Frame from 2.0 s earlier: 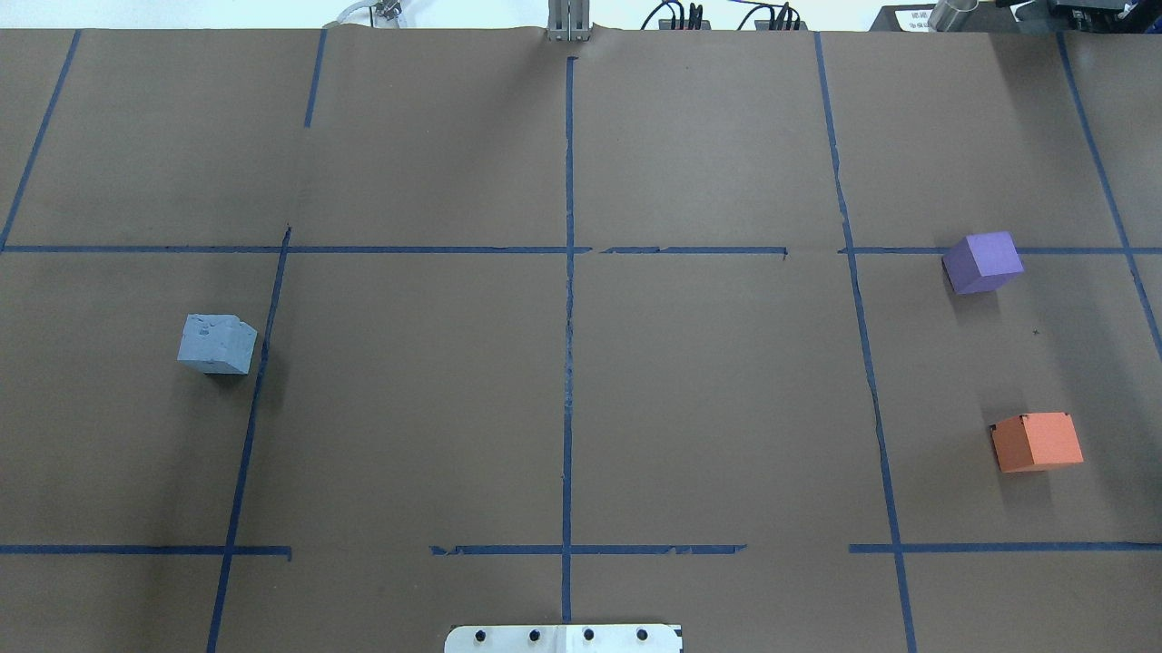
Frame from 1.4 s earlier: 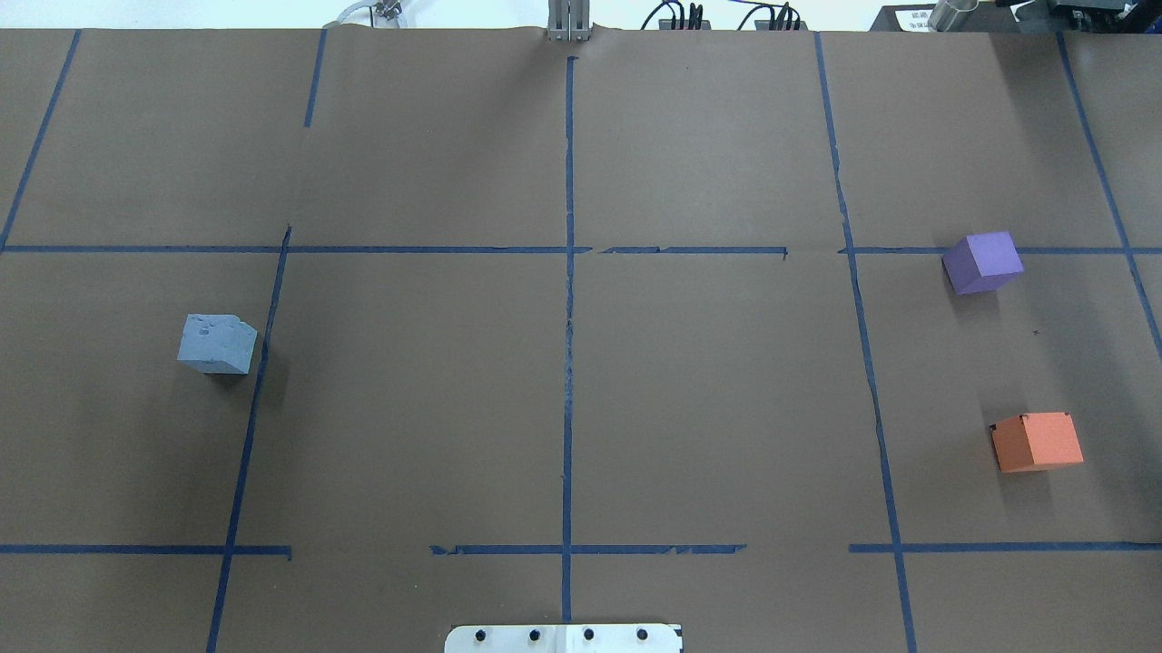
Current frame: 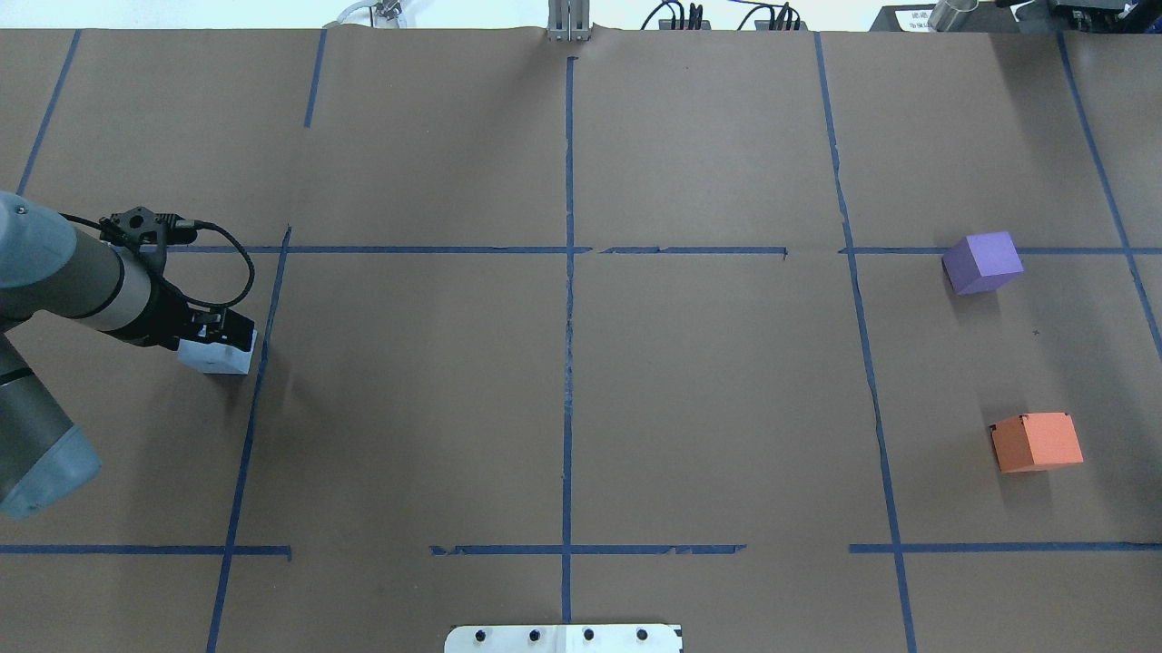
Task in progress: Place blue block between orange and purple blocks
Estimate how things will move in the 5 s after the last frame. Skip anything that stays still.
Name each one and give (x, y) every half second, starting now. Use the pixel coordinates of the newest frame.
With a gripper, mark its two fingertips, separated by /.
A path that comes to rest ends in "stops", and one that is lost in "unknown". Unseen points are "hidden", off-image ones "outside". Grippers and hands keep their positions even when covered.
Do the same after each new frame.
light blue block: (218, 345) (234, 339) (298, 301) (492, 311) (546, 341) stops
robot's left gripper: (186, 342)/(252, 344) (212, 354)/(262, 356) (310, 305)/(352, 305) (478, 323)/(520, 320) (526, 354)/(575, 353) (495, 324)/(565, 324) (308, 230)/(380, 243) (23, 162)/(94, 186) outside outside outside
robot's right gripper: outside outside outside outside outside outside (1095, 223)/outside (810, 231)/(886, 231) (602, 273)/(677, 276) (524, 302)/(594, 305) (514, 323)/(584, 325)

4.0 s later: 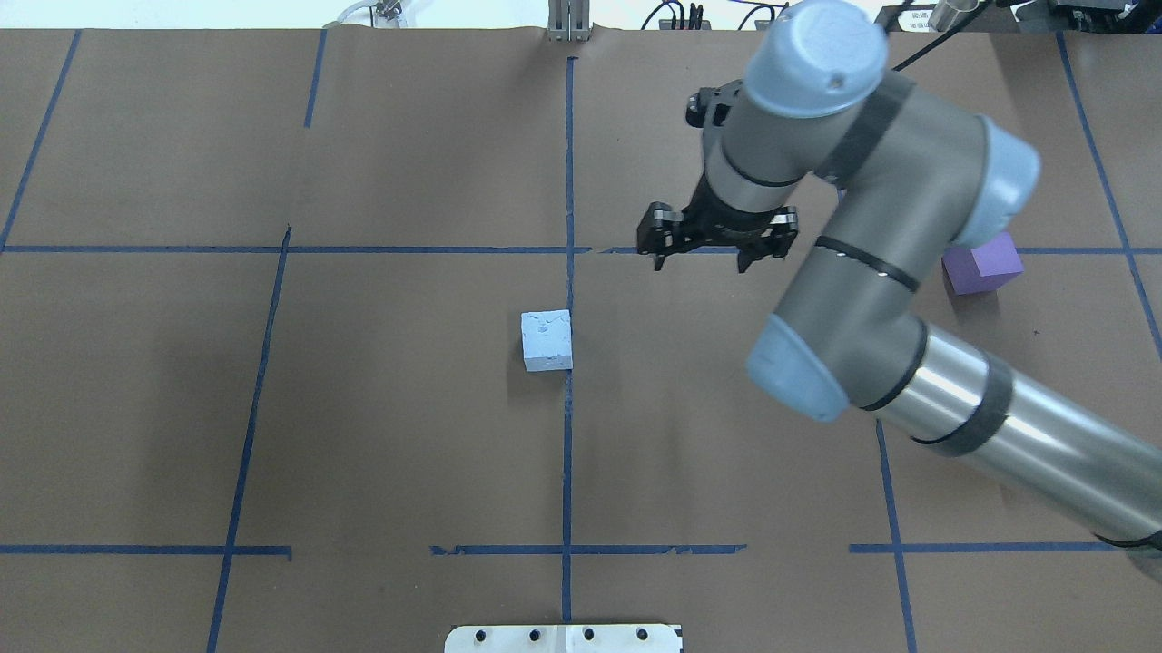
light blue block: (546, 341) (546, 341) (546, 341) (546, 341) (541, 341) (558, 323) (635, 304) (786, 317) (937, 329) (1011, 339) (1014, 347)
robot's right gripper: (616, 270)/(692, 273) (525, 301)/(595, 304) (515, 321)/(584, 322) (516, 341)/(584, 340) (503, 335)/(564, 334) (520, 337)/(563, 336) (619, 279)/(664, 278) (851, 278)/(896, 272) (964, 324)/(1007, 319) (992, 347)/(1032, 342) (988, 344)/(1049, 337)

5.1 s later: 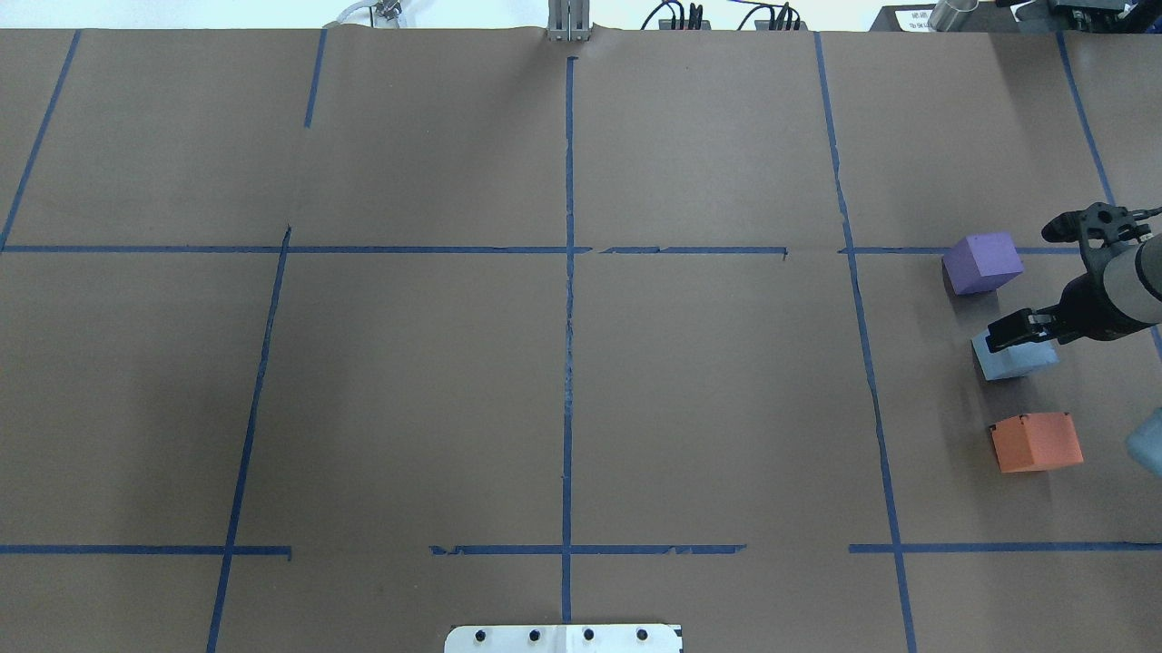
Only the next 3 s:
robot's right gripper: (992, 340)/(1057, 333) (1134, 294)/outside outside outside stops

